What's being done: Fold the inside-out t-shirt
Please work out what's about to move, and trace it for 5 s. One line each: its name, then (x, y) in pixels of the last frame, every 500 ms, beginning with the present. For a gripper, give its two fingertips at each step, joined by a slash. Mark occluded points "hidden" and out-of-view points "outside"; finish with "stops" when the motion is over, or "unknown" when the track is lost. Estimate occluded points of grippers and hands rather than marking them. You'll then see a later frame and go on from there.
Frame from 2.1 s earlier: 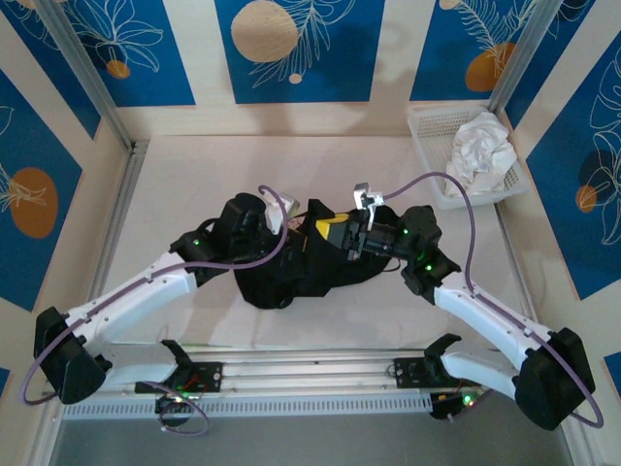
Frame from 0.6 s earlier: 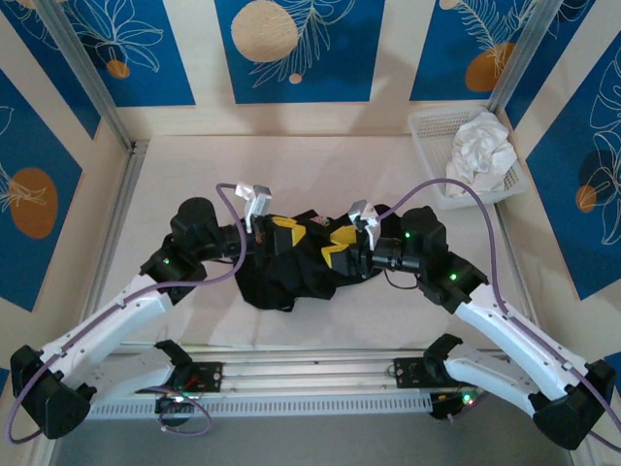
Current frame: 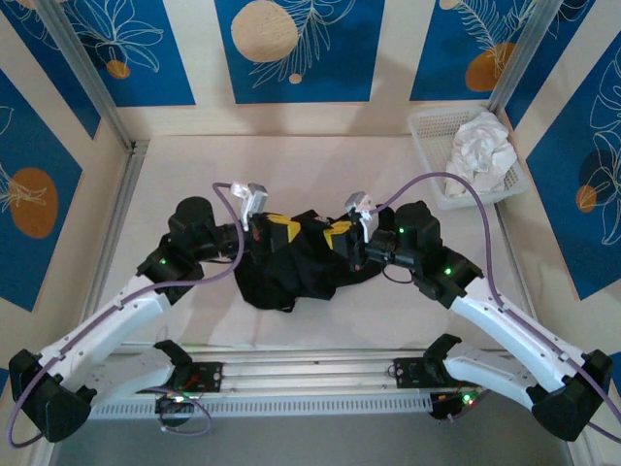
robot's left gripper: (298, 225)/(298, 225) (257, 227)/(262, 229) (245, 246)/(258, 249) (263, 245)/(271, 250) (271, 236)/(278, 240) (273, 236)/(276, 237) (273, 241)/(273, 241) (266, 233)/(266, 233) (272, 230)/(272, 230) stops
robot's right gripper: (324, 233)/(325, 232) (287, 241)/(287, 240) (274, 228)/(275, 228) (281, 224)/(281, 223) (281, 225)/(282, 224) (283, 222)/(284, 222) (293, 222)/(294, 222) (302, 219)/(303, 219) (315, 229)/(319, 227) (324, 251)/(333, 244) (311, 244)/(318, 240)

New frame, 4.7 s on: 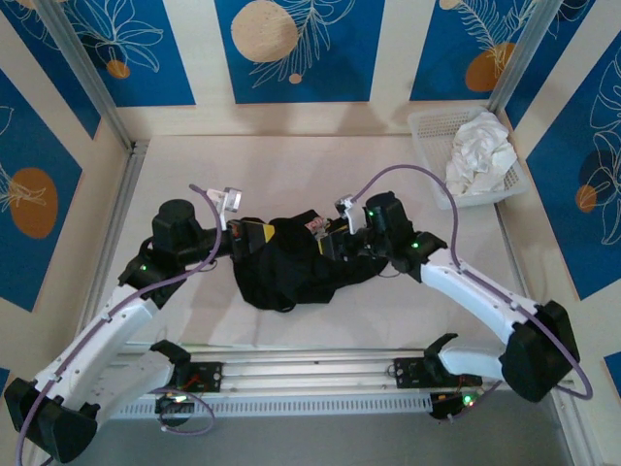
robot's left gripper: (272, 228)/(272, 228) (272, 228)/(272, 228) (291, 237)/(292, 237) (300, 239)/(303, 240) (296, 235)/(296, 235) (300, 231)/(300, 231) (298, 231)/(298, 231) (297, 231)/(297, 231) (290, 226)/(299, 233) (286, 237)/(297, 258) (314, 260)/(318, 286)
robot's right gripper: (318, 243)/(329, 237) (316, 237)/(317, 237) (349, 249)/(350, 249) (359, 257)/(359, 257) (358, 255)/(364, 255) (319, 250)/(337, 232) (309, 255)/(324, 233) (313, 243)/(314, 241) (321, 239)/(321, 238) (324, 242)/(325, 241) (319, 233)/(320, 233)

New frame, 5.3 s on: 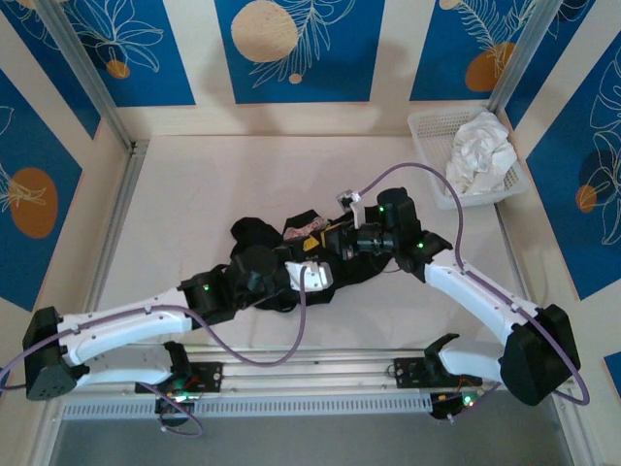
black t-shirt: (310, 256) (310, 256) (310, 256) (310, 256) (309, 256) (304, 252) (303, 253) (304, 253) (302, 234) (297, 231) (289, 239)
robot's left gripper: (317, 245)/(324, 270) (319, 241)/(326, 264) (313, 243)/(316, 249) (306, 241)/(306, 241) (277, 224)/(277, 224) (224, 192)/(224, 192) (216, 198)/(216, 198) (221, 203)/(221, 203) (222, 196)/(222, 196) (164, 91)/(164, 91) (157, 155)/(157, 155)
robot's right gripper: (317, 237)/(318, 237) (316, 235)/(316, 235) (316, 234)/(317, 234) (317, 234)/(317, 234) (318, 237)/(325, 234) (343, 219)/(364, 219) (338, 228)/(357, 229) (356, 234)/(374, 236) (379, 206)/(380, 206) (445, 124)/(446, 125) (352, 255)/(357, 256)

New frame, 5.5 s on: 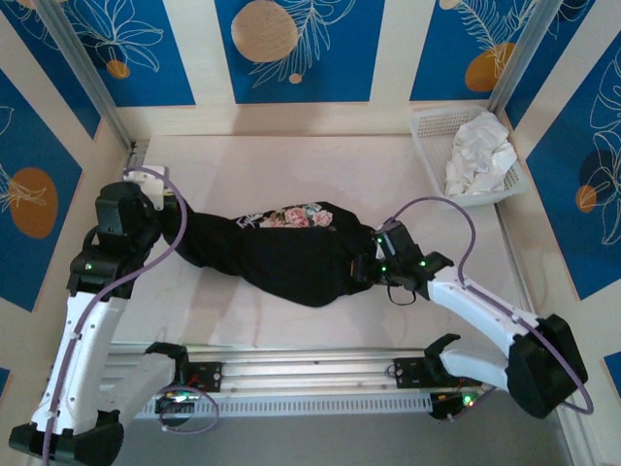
black t-shirt: (281, 248) (281, 248) (281, 248) (281, 246) (273, 233) (262, 193) (262, 223) (261, 252) (261, 264) stops
robot's left gripper: (168, 197)/(168, 197) (178, 195)/(178, 195) (181, 194)/(181, 194) (182, 194)/(182, 194) (159, 167)/(159, 167) (86, 94)/(86, 94) (121, 162)/(121, 162) (150, 204)/(150, 204) (154, 201)/(154, 201) stops
robot's right gripper: (355, 270)/(369, 271) (334, 264)/(348, 263) (335, 267)/(346, 264) (347, 252)/(348, 252) (390, 202)/(390, 202) (423, 161)/(424, 161) (356, 268)/(357, 268) (354, 307)/(361, 308) (340, 303)/(351, 304) (331, 308)/(346, 304) (347, 302)/(351, 301)

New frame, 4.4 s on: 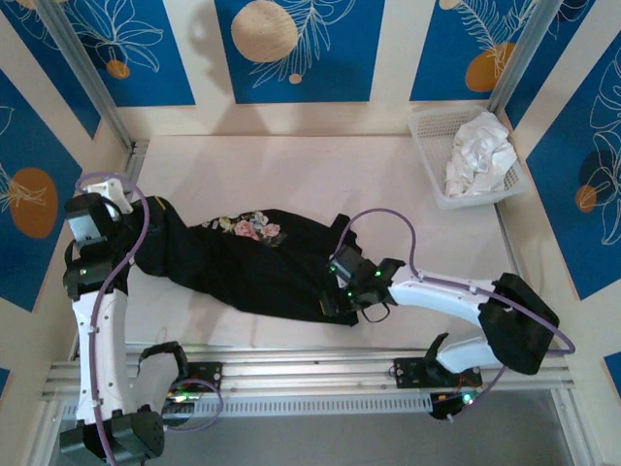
black t-shirt: (261, 264) (261, 264) (263, 245) (266, 213) (264, 201) (267, 228) (279, 268) stops
robot's left gripper: (156, 200)/(156, 200) (157, 200)/(157, 200) (158, 198)/(158, 198) (120, 123)/(120, 123) (76, 75)/(76, 75) (109, 152)/(109, 152) (142, 215)/(142, 215) (148, 215)/(148, 215) (151, 213)/(151, 213) stops
robot's right gripper: (328, 307)/(343, 303) (345, 305)/(352, 303) (351, 265)/(352, 265) (424, 173)/(424, 173) (466, 138)/(467, 138) (376, 218)/(377, 218) (360, 322)/(361, 322) (356, 310)/(368, 314) (353, 302)/(364, 304) (355, 284)/(355, 284) (360, 275)/(360, 276)

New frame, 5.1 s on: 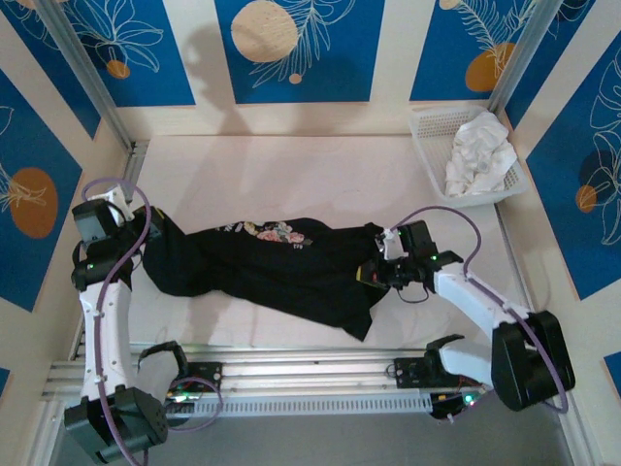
black t-shirt: (280, 270) (280, 270) (280, 270) (278, 269) (271, 247) (262, 203) (258, 168) (255, 132) (260, 146) (278, 199) (288, 200)
robot's left gripper: (156, 212)/(156, 212) (157, 211)/(157, 211) (158, 212)/(158, 212) (158, 212)/(158, 212) (153, 194)/(153, 194) (84, 137)/(84, 137) (151, 61)/(151, 61) outside outside outside (180, 82)/(192, 80)
robot's right gripper: (358, 277)/(358, 277) (359, 281)/(368, 283) (358, 292)/(370, 294) (363, 293)/(364, 293) (380, 228)/(380, 228) (464, 166)/(465, 166) (443, 77)/(443, 78) outside (538, 65)/(540, 65) (474, 48)/(476, 48) (382, 78)/(390, 79)

